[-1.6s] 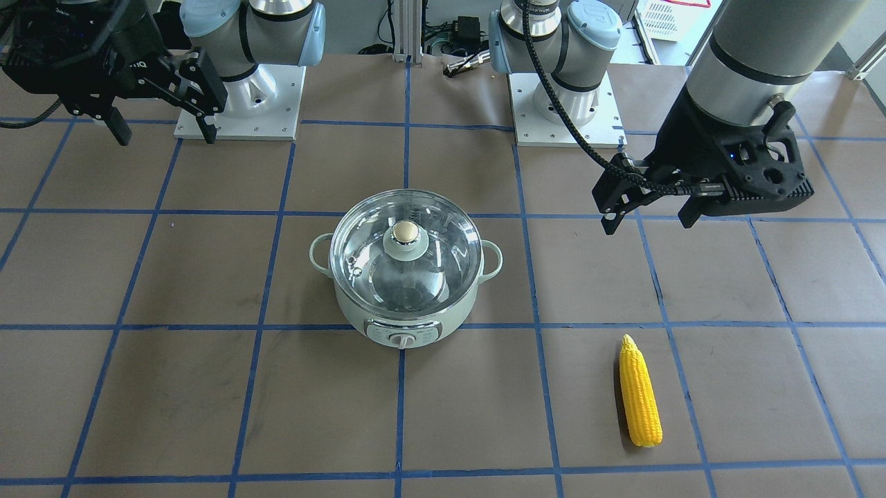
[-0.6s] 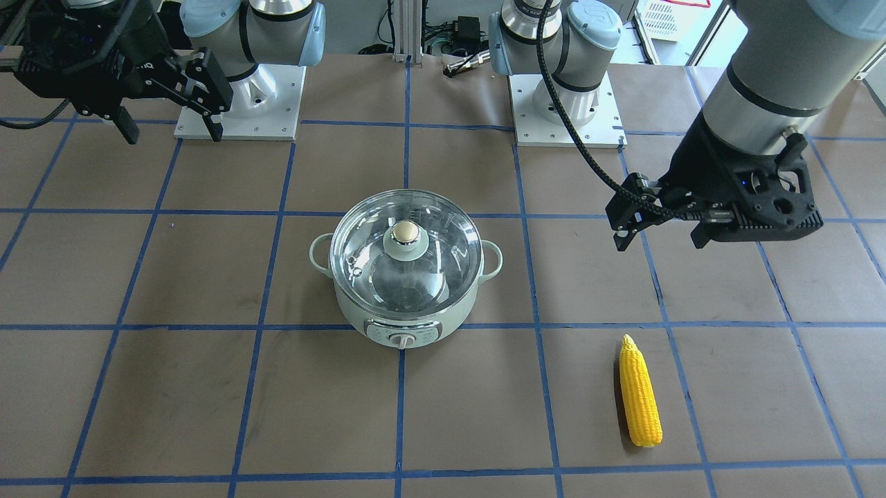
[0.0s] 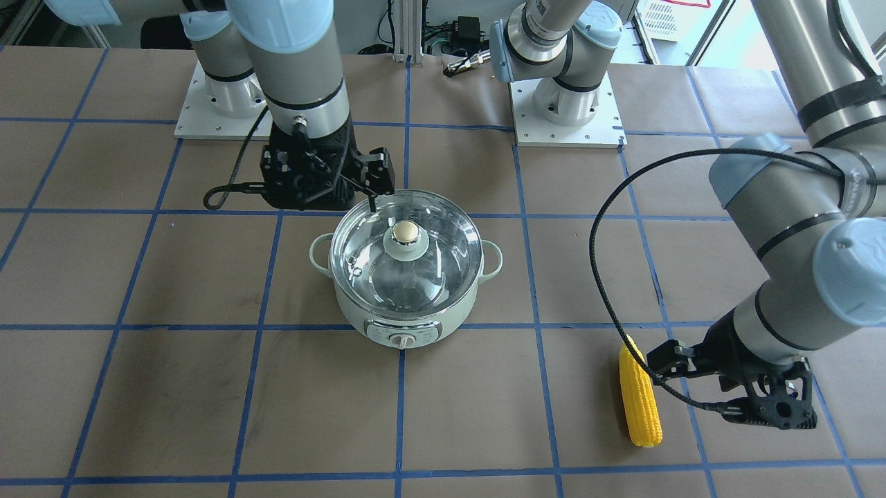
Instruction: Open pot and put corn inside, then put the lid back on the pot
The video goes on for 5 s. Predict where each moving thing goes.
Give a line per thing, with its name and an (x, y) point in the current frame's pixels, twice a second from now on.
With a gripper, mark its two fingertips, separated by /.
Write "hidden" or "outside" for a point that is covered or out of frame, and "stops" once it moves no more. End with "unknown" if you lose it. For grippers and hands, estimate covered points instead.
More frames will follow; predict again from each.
glass pot lid with knob: (406, 252) (406, 252) (406, 252) (406, 252) (406, 252) (406, 252) (351, 233) (271, 204) (192, 176) (174, 169) (173, 168)
yellow corn cob: (640, 391) (640, 391) (640, 391) (640, 388) (647, 356) (653, 324) (605, 299) (533, 277) (460, 255) (433, 256) (418, 263)
robot's left gripper: (720, 382)/(658, 377) (683, 404)/(629, 398) (662, 401)/(612, 396) (652, 401)/(625, 400) (669, 371)/(644, 372) (660, 322)/(639, 325) (599, 282)/(576, 285) (519, 257)/(495, 259) (460, 248)/(437, 247) (423, 264)/(402, 263) (419, 268)/(399, 267)
robot's right gripper: (371, 209)/(305, 206) (427, 248)/(368, 244) (427, 253)/(374, 248) (424, 249)/(378, 243) (422, 247)/(385, 242) (419, 246)/(389, 242) (390, 211)/(357, 208) (255, 170)/(217, 169) (185, 151)/(145, 149) stops

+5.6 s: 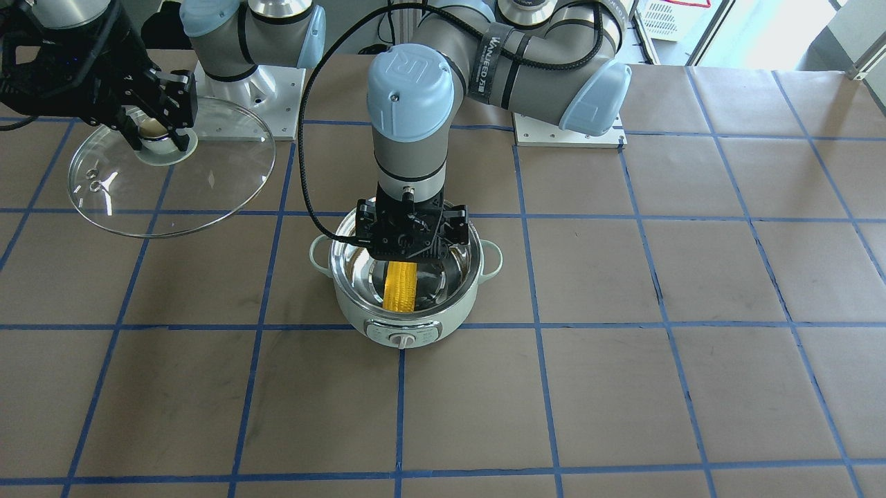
glass pot lid with knob: (172, 167) (274, 216) (340, 242) (378, 250) (409, 257) stops
robot's left gripper: (443, 253)/(385, 250) (582, 281)/(520, 288) (702, 287)/(638, 302) (723, 251)/(656, 266) (718, 218)/(651, 232) (720, 206)/(653, 219) (714, 198)/(647, 210) (684, 197)/(615, 206) (662, 199)/(593, 205) (659, 202)/(590, 208) (657, 205)/(588, 212)
robot's right gripper: (182, 147)/(142, 146) (246, 184)/(208, 183) (402, 245)/(369, 243) (420, 253)/(389, 252) stops

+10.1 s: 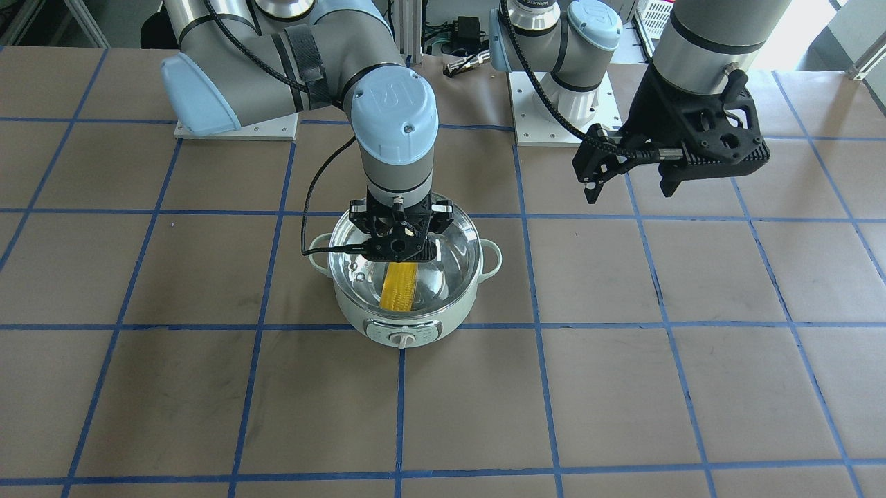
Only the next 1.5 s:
robot's right gripper: (419, 239)/(387, 239) (407, 233)/(346, 229) (284, 204)/(212, 195) (245, 149)/(174, 143)

